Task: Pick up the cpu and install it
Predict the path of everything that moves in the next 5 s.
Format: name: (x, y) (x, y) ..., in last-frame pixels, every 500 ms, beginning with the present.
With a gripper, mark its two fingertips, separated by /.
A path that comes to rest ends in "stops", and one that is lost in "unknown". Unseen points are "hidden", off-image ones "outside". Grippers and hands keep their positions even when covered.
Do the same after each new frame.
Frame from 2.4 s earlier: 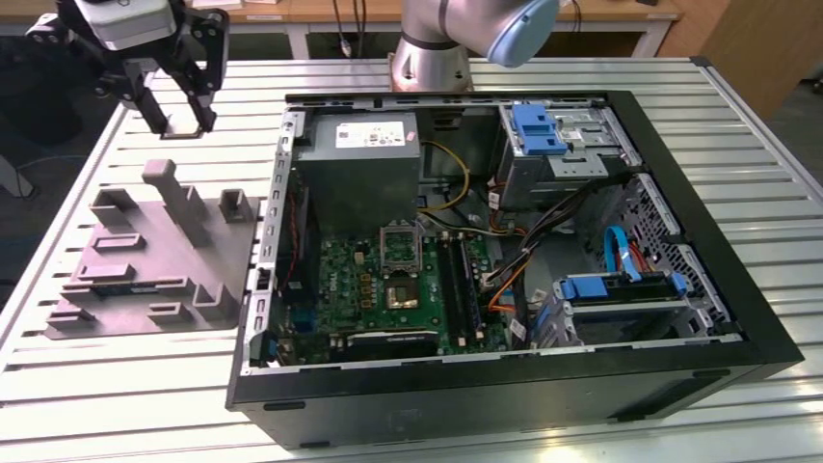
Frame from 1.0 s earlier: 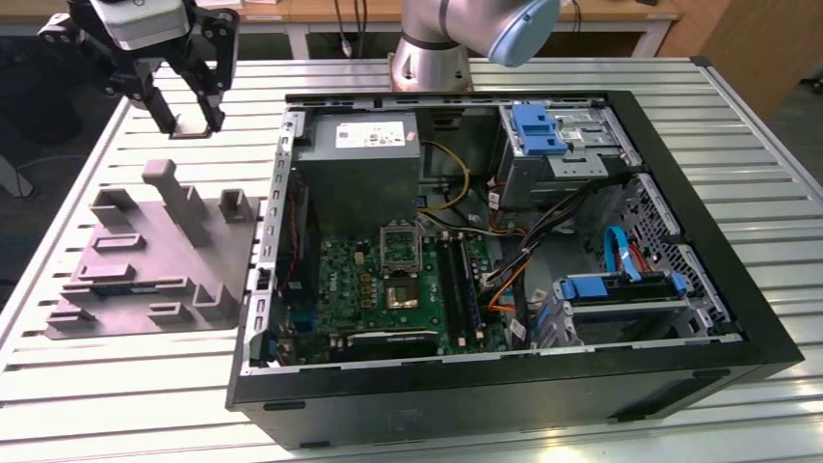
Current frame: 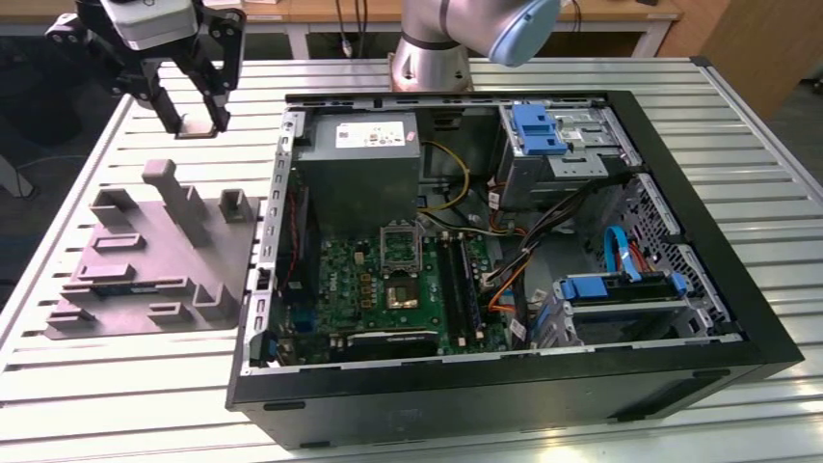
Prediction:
square silver CPU: (197, 126) (200, 126) (203, 126) (206, 126) (208, 126) (210, 126) (213, 126) (214, 126) stops
gripper: (224, 132)/(182, 135) (227, 132)/(186, 135) (231, 132)/(190, 135) (234, 132)/(193, 135) (237, 132)/(196, 135) (238, 132)/(197, 135) (240, 131)/(199, 134) (241, 131)/(200, 134) (242, 131)/(202, 134) stops

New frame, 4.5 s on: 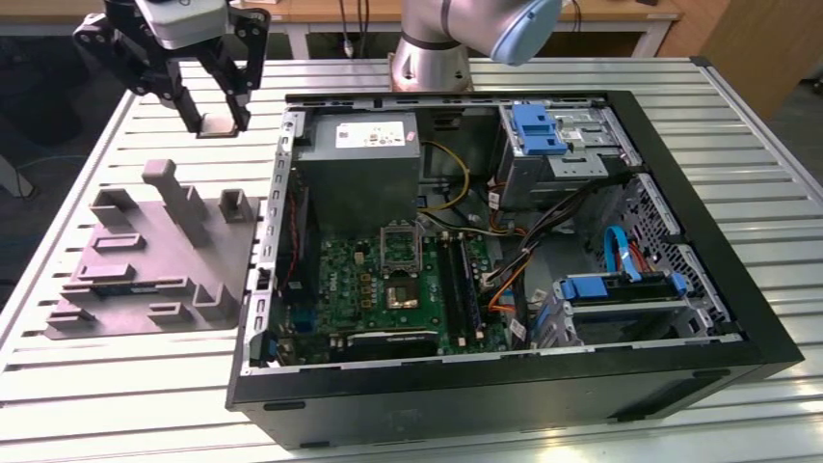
square silver CPU: (217, 126) (220, 126) (222, 126) (225, 126) (228, 125) (231, 125) (234, 125) (237, 125) (240, 125) stops
gripper: (245, 131)/(204, 134) (247, 131)/(206, 134) (250, 131)/(209, 134) (252, 131)/(211, 134) (256, 131)/(215, 134) (258, 131)/(217, 134) (261, 131)/(220, 133) (264, 130)/(223, 133) (266, 130)/(226, 133) stops

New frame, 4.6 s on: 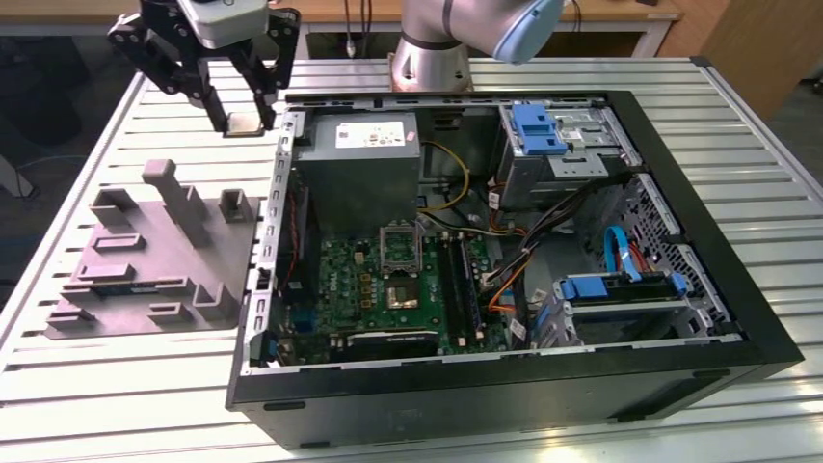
square silver CPU: (243, 125) (246, 125) (249, 125) (252, 125) (254, 125) (257, 125) (259, 125) (262, 124) (264, 124) stops
gripper: (270, 130)/(229, 133) (272, 130)/(231, 133) (275, 130)/(234, 133) (278, 130)/(237, 133) (281, 130)/(240, 133) (283, 130)/(243, 132) (286, 129)/(245, 132) (289, 129)/(248, 132) stops

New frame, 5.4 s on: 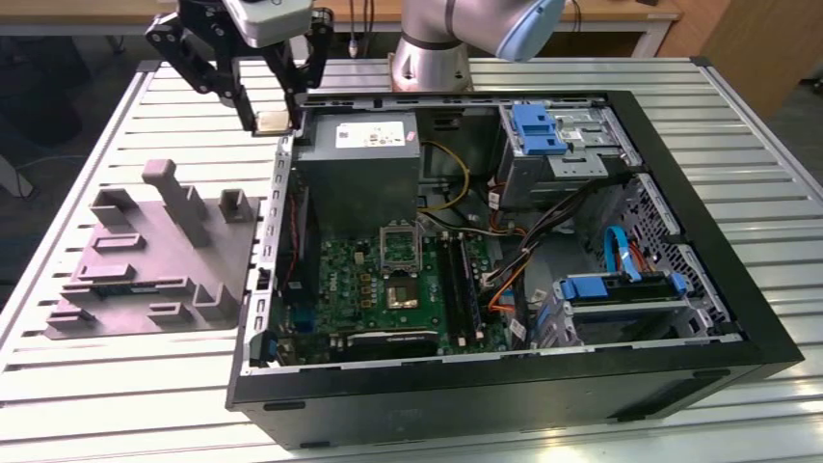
square silver CPU: (273, 123) (280, 123) (287, 123) (293, 122) (301, 122) (307, 122) (310, 122) (311, 122) (315, 122) (323, 122) (331, 122)
gripper: (297, 129)/(257, 132) (303, 129)/(263, 131) (310, 128)/(270, 131) (317, 128)/(277, 131) (325, 128)/(285, 130) (334, 127)/(294, 130) (335, 127)/(295, 130) (335, 127)/(295, 130) (338, 127)/(298, 130) (345, 127)/(305, 130) (353, 126)/(314, 129)

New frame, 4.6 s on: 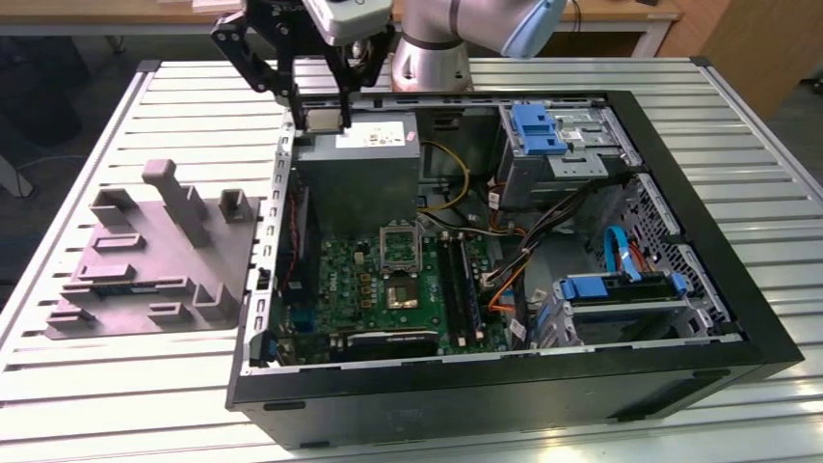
square silver CPU: (324, 122) (332, 122) (341, 122) (349, 121) (358, 121) (358, 121) (358, 121) (363, 122) (369, 123) (380, 123) (392, 123)
gripper: (347, 127)/(307, 129) (355, 126)/(315, 129) (364, 126)/(325, 129) (373, 125)/(334, 128) (380, 125)/(341, 128) (380, 125)/(341, 128) (380, 125)/(341, 128) (380, 128)/(341, 131) (389, 128)/(350, 131) (405, 128)/(365, 131) (419, 127)/(379, 130)

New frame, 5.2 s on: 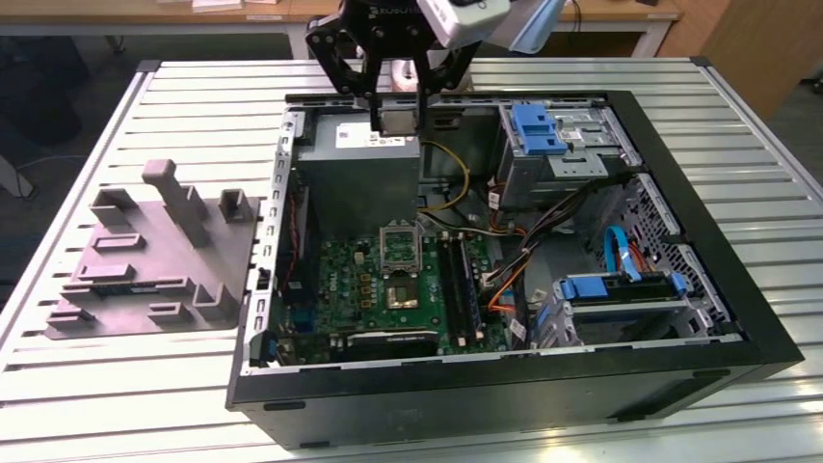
square silver CPU: (397, 123) (399, 129) (400, 135) (402, 141) (403, 147) (405, 155) (406, 166) (408, 176) (410, 187) (410, 195) (410, 203)
gripper: (420, 127)/(381, 130) (423, 127)/(384, 130) (423, 127)/(384, 130) (424, 128)/(384, 131) (425, 144)/(385, 147) (428, 168)/(387, 171) (431, 178)/(391, 181) (433, 185)/(393, 188) (433, 191)/(394, 194) (433, 197)/(395, 201) (433, 206)/(395, 209)

